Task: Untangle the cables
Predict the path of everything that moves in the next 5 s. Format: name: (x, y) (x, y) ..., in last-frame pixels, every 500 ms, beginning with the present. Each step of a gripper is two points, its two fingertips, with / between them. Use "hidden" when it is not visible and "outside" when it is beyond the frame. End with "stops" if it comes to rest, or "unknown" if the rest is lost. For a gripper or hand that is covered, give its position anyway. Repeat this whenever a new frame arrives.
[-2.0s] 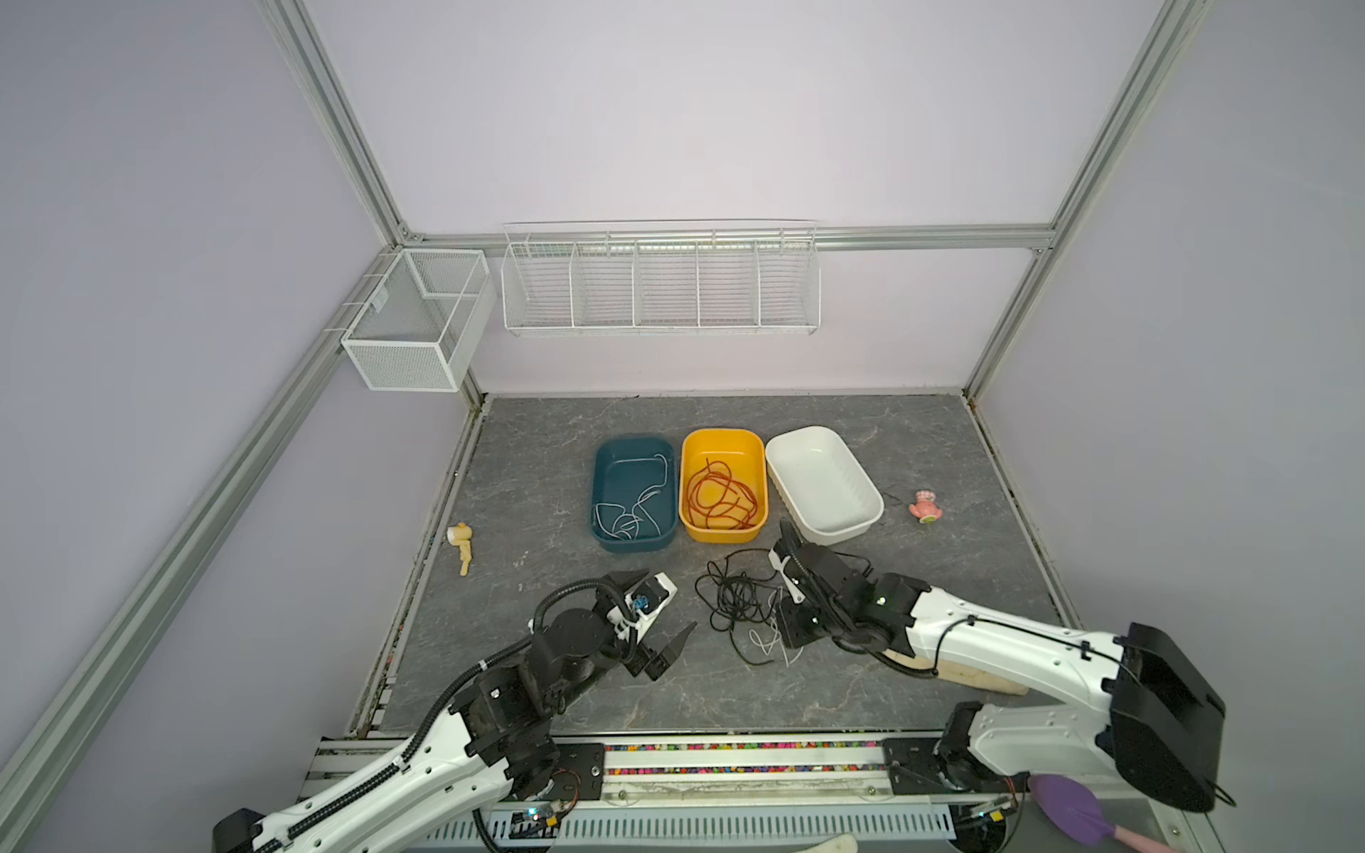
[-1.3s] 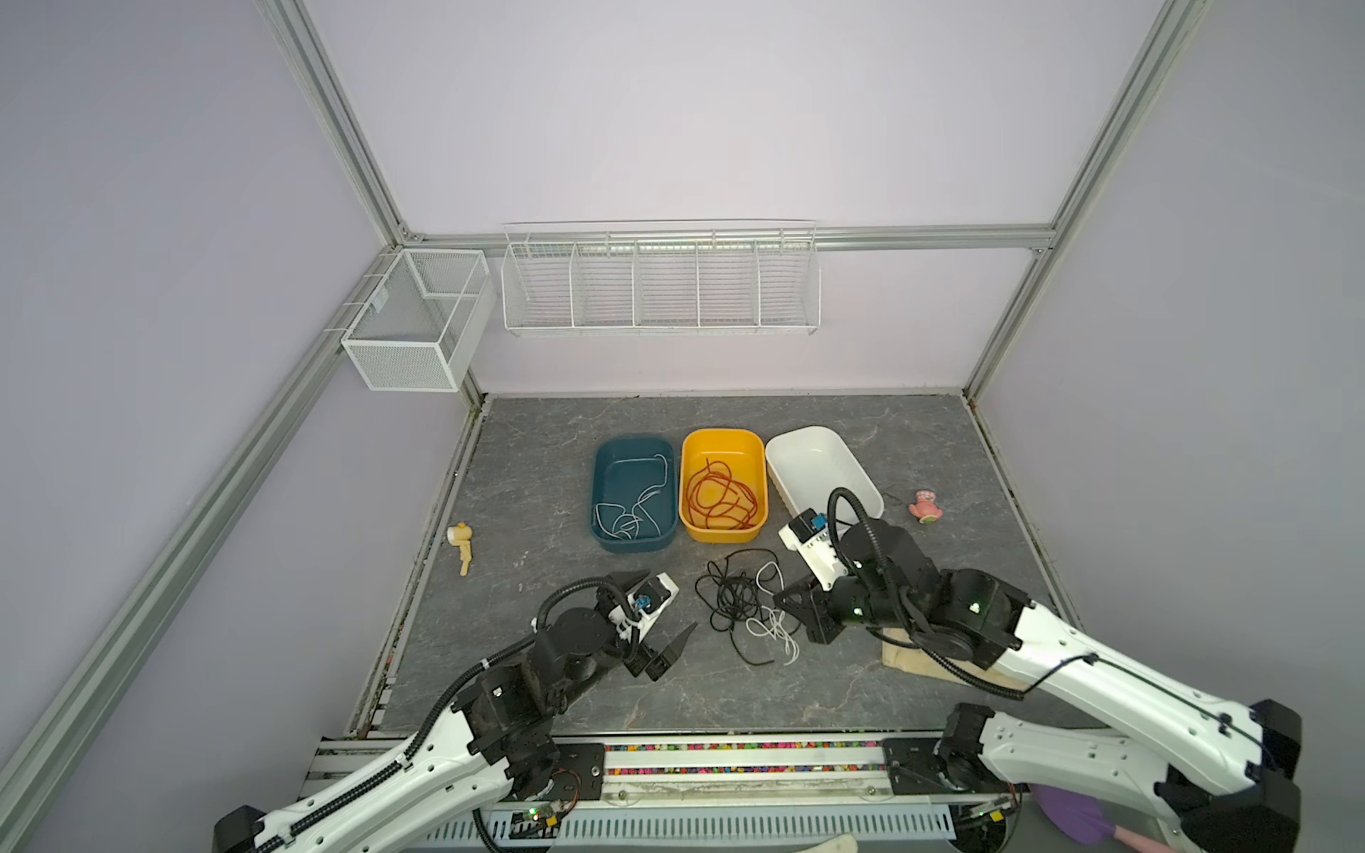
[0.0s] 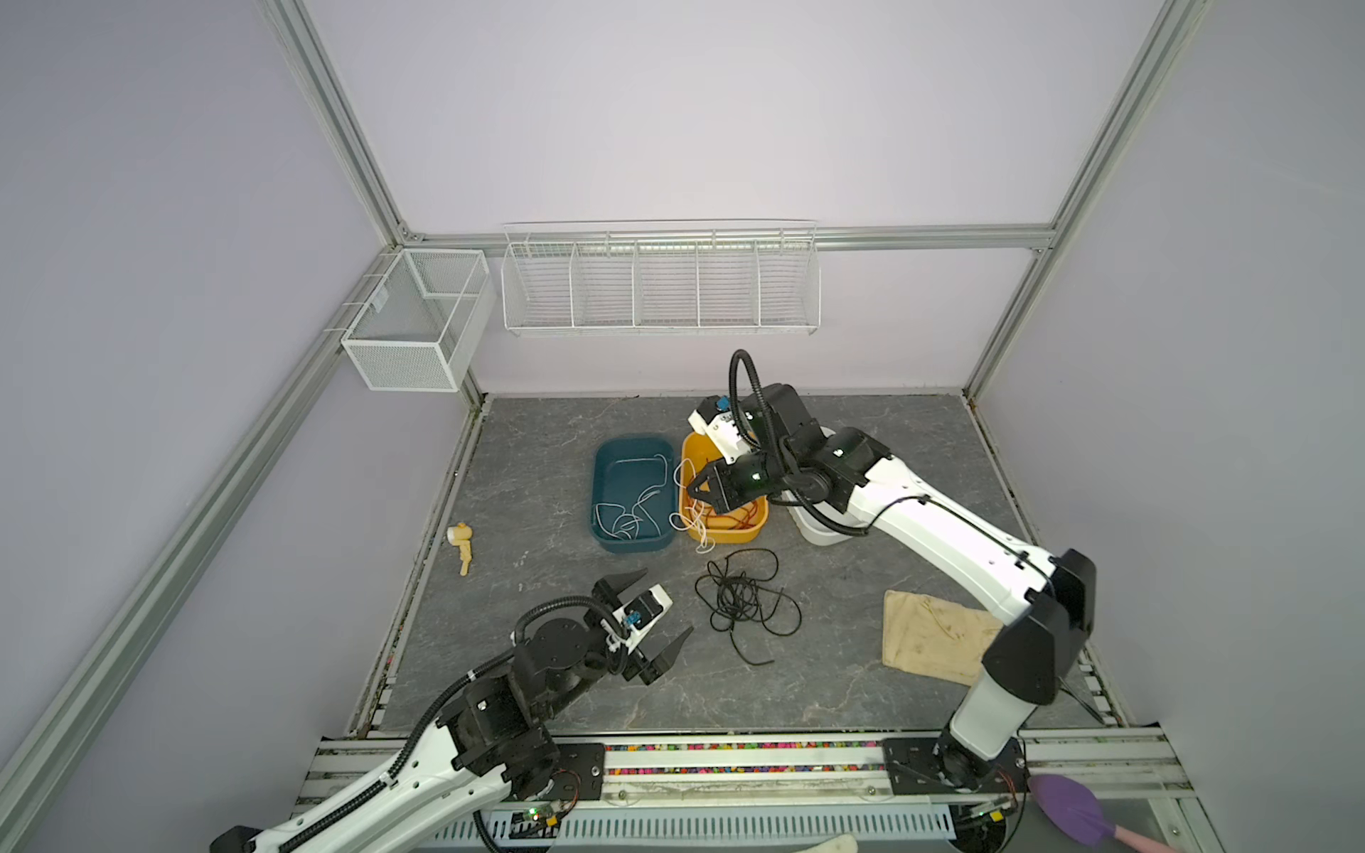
white cable: (691, 512) (662, 502) (642, 501) (640, 505) (640, 512) (640, 516) (643, 513) stops
left gripper: (693, 627)/(646, 569) (693, 638)/(653, 573) (693, 642)/(655, 574) (684, 613)/(633, 563) (681, 601)/(626, 561) (680, 599)/(625, 561) (680, 599)/(625, 561) (680, 598)/(627, 561) (697, 597)/(658, 576) (713, 600)/(683, 582) (726, 604)/(705, 584)
right gripper: (687, 486)/(689, 493) (663, 473)/(666, 479) (644, 473)/(648, 480) (642, 479)/(647, 485) (642, 488)/(646, 495) (640, 489)/(650, 500) (642, 480)/(654, 494) (642, 466)/(657, 482) (695, 475)/(717, 499) (729, 509)/(752, 536) (756, 548)/(778, 576)

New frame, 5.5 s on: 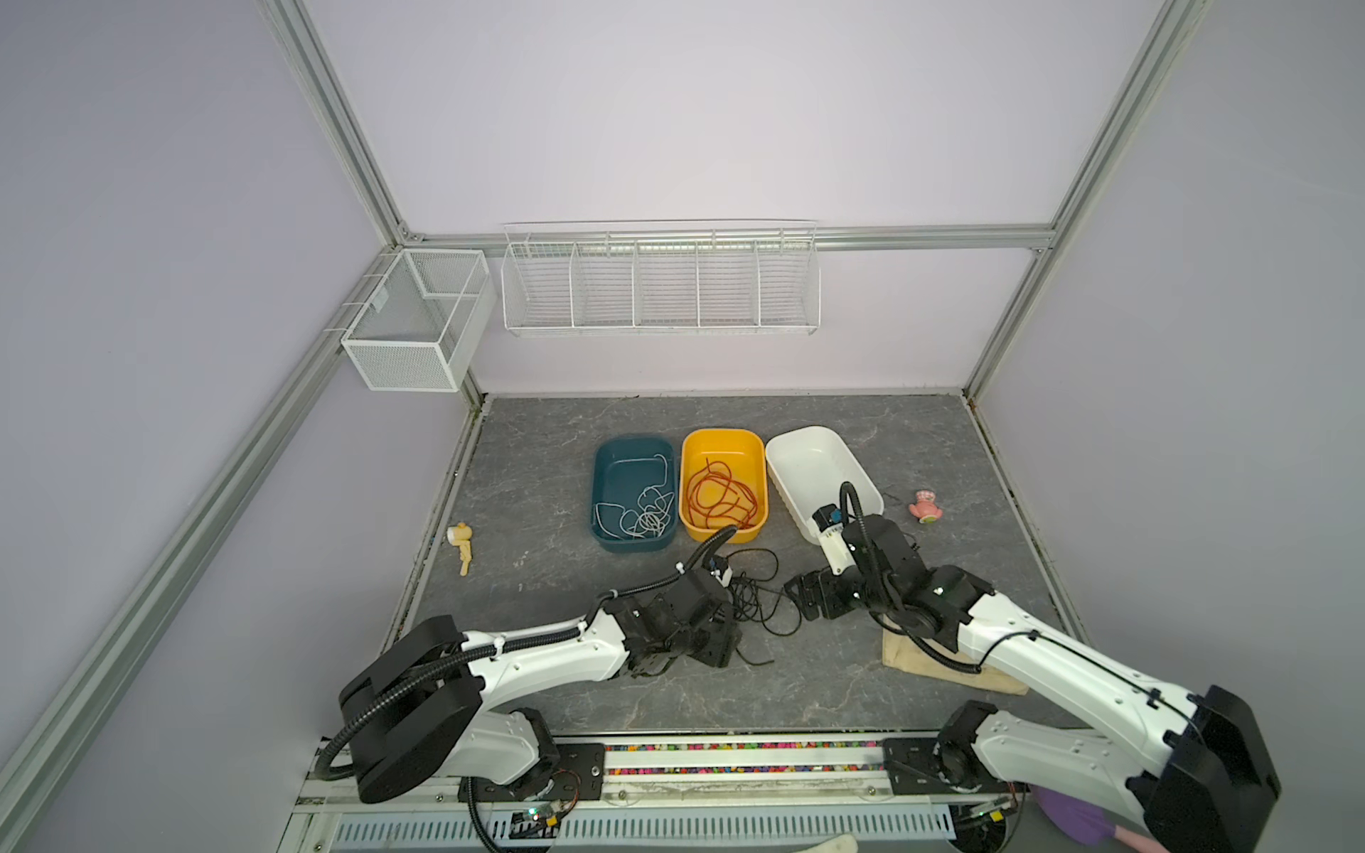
black cable: (742, 586) (743, 585) (744, 584) (744, 586) (744, 590) (740, 588) (733, 580) (690, 552) (673, 537) (697, 559) (721, 569)
left gripper: (740, 608)/(727, 586) (743, 601)/(733, 584) (747, 595)/(738, 582) (743, 596)/(738, 588) (736, 598)/(732, 592) (723, 593)/(719, 587) (708, 580)/(704, 576) (664, 545)/(660, 541) (644, 506)/(639, 500) (695, 531)/(691, 525) (713, 545)/(709, 538)
right gripper: (783, 586)/(804, 616) (781, 588)/(802, 618) (778, 589)/(800, 621) (766, 592)/(786, 622) (765, 595)/(778, 616) (769, 596)/(776, 608) (773, 593)/(778, 601) (796, 591)/(800, 600) (795, 595)/(799, 603) (791, 603)/(796, 612) (787, 605)/(791, 613)

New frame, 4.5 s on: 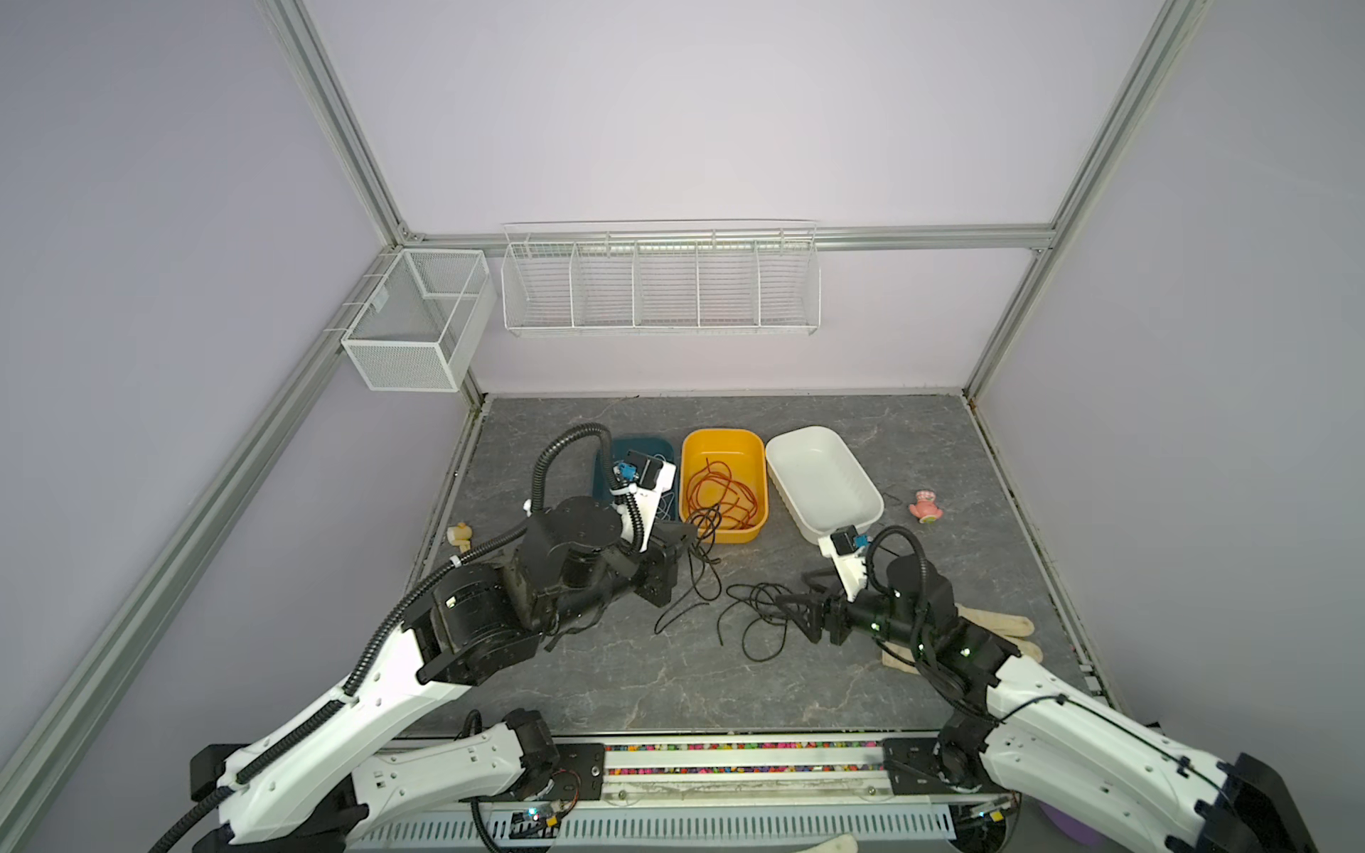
black cable: (697, 559) (721, 569) (744, 580) (751, 574) (745, 559) (719, 521) (697, 486) (753, 444) (822, 417) (832, 436) (825, 484)
left gripper: (695, 531)/(691, 525) (713, 545)/(709, 538) (732, 559)/(727, 552) (738, 557)/(734, 550) (729, 549)/(725, 543) (691, 521)/(687, 514) (665, 485)/(661, 479) (734, 439)/(731, 432) (816, 402)/(814, 396) (831, 414)/(829, 408) (832, 437)/(830, 430)
right gripper: (791, 603)/(796, 612) (787, 605)/(791, 613) (783, 606)/(787, 614) (776, 608)/(781, 616) (775, 602)/(779, 611) (776, 596)/(780, 605) (781, 592)/(786, 600) (788, 592)/(792, 599) (798, 591)/(801, 598) (812, 587)/(814, 594) (827, 583)/(829, 589)

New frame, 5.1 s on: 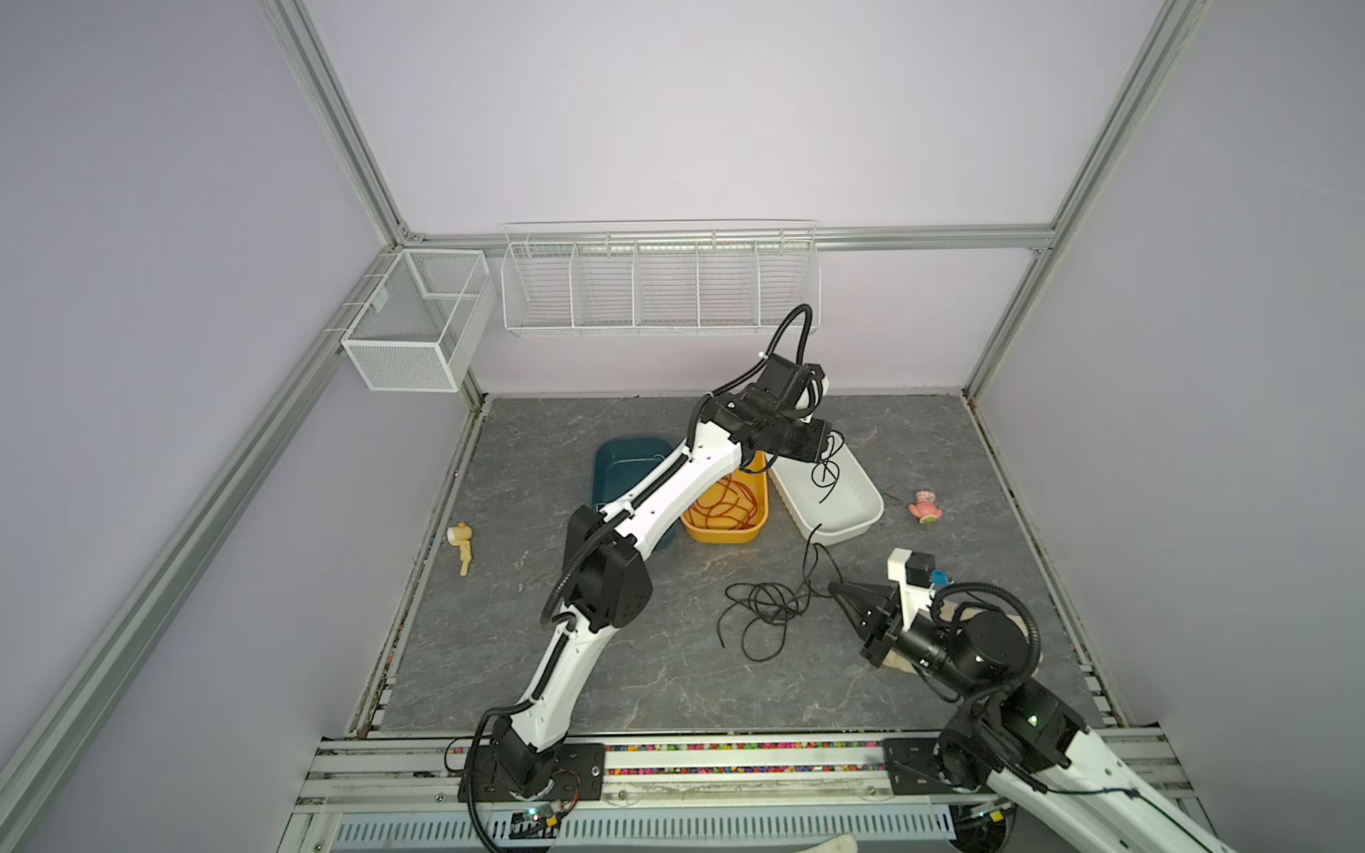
black cable: (823, 495) (819, 512) (827, 527) (827, 527) (827, 527) (831, 527) (845, 527) (842, 506) (834, 496) (827, 500) (826, 504)
left gripper: (832, 441)/(830, 435) (827, 465)/(825, 458) (823, 467)/(815, 454) (823, 453)/(811, 438) (810, 447)/(793, 433) (753, 509)/(735, 499) (711, 555)/(688, 550) (683, 568)/(662, 569) (670, 578)/(648, 582) (664, 587)/(643, 588) (664, 589)/(642, 589)
right gripper: (830, 582)/(832, 589) (830, 580)/(832, 586) (830, 580)/(832, 586) (828, 580)/(830, 586) (829, 578)/(831, 585) (840, 573)/(842, 579) (873, 549)/(875, 556) (869, 493)/(871, 501) (849, 446)/(849, 456) (816, 446)/(817, 455) (804, 460)/(807, 468)

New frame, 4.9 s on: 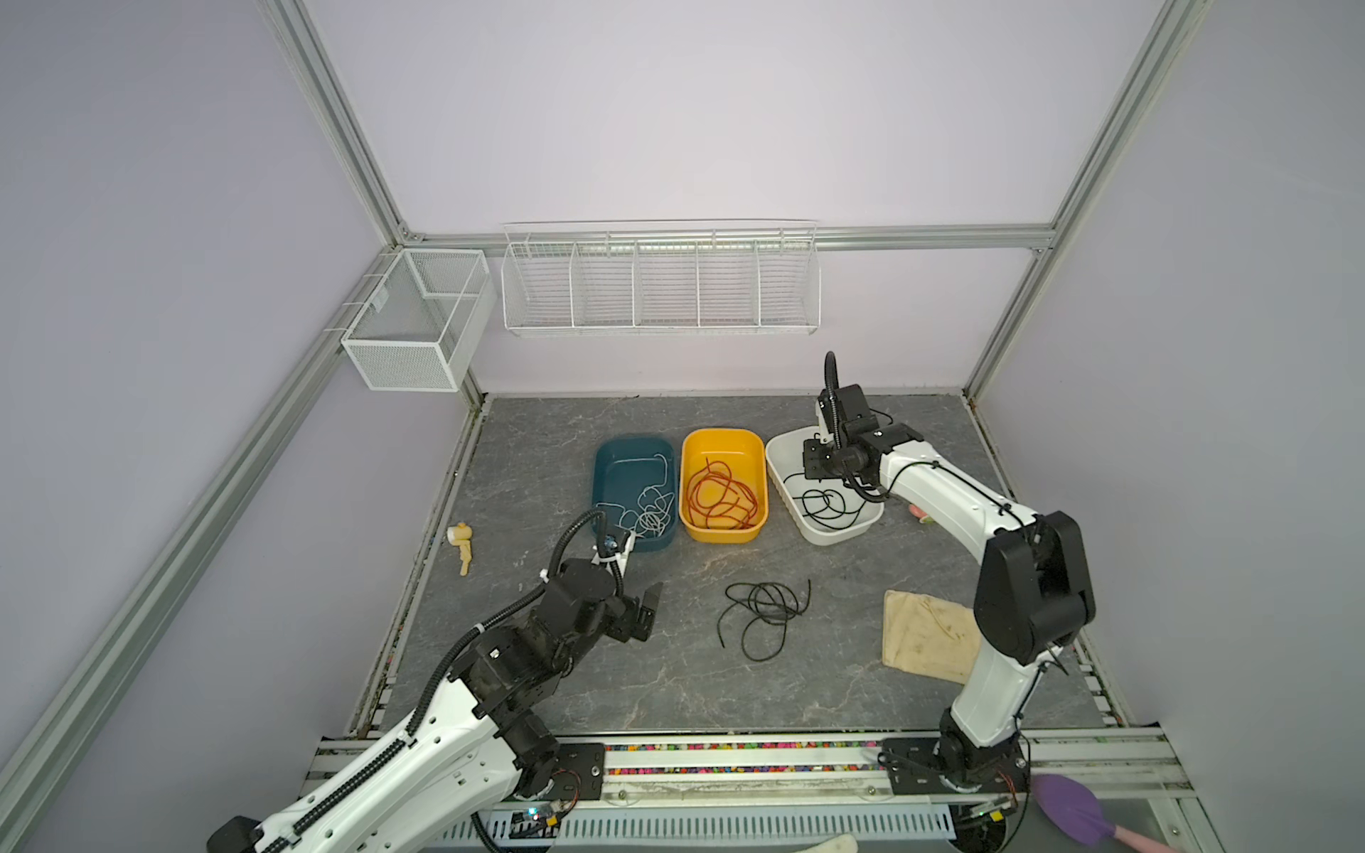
left gripper: (663, 589)/(642, 589) (665, 589)/(644, 589) (665, 589)/(644, 589) (665, 589)/(644, 589) (665, 589)/(644, 589) (662, 585)/(642, 586) (656, 577)/(637, 581) (673, 567)/(649, 571) (692, 573)/(667, 575) (704, 589)/(680, 588) (713, 599)/(690, 597)
right gripper: (804, 456)/(806, 465) (804, 486)/(811, 490) (802, 486)/(817, 493) (803, 479)/(822, 488) (808, 469)/(828, 483) (812, 451)/(826, 473) (816, 456)/(828, 485) (823, 525)/(846, 558) (817, 580)/(847, 616) (800, 597)/(825, 633) (785, 609)/(806, 644)

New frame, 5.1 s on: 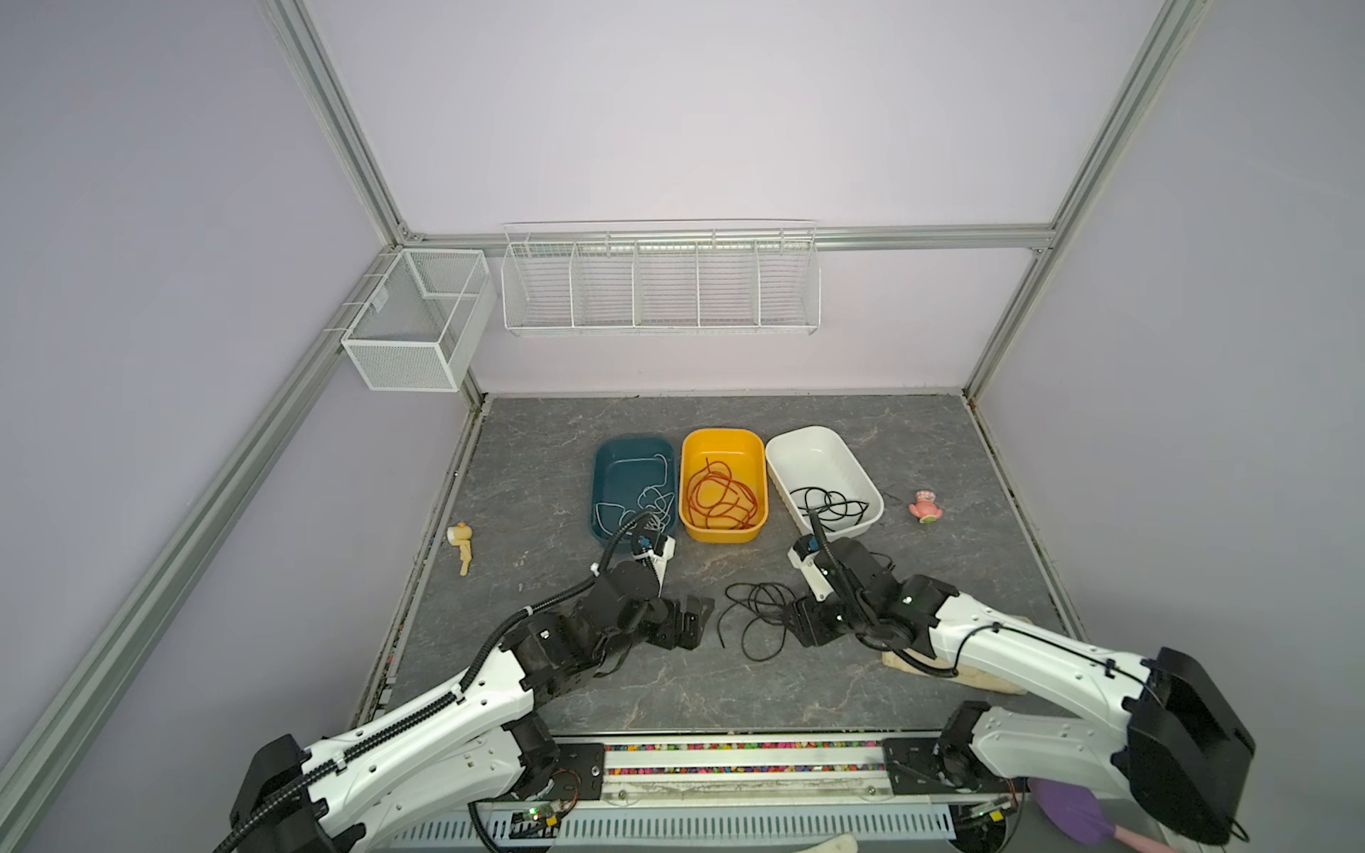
black cable: (761, 612) (757, 610) (747, 586) (743, 570) (748, 559) (757, 555) (757, 554) (753, 548) (751, 552) (756, 557) (762, 571)
left gripper: (714, 599)/(691, 597) (717, 601)/(693, 599) (719, 610)/(695, 603) (725, 611)/(698, 605) (733, 611)/(702, 606) (738, 598)/(704, 596) (720, 569)/(698, 565) (727, 575)/(703, 573) (741, 569)/(721, 570) (741, 567)/(725, 568) (720, 586)/(706, 584)
right gripper: (783, 610)/(804, 644) (778, 610)/(796, 635) (772, 603)/(778, 612) (771, 578)/(775, 585) (781, 569)/(783, 576) (793, 563)/(793, 570) (793, 561)/(793, 569) (791, 561)/(791, 571) (788, 561)/(788, 572) (794, 563)/(794, 572) (833, 548)/(831, 556)

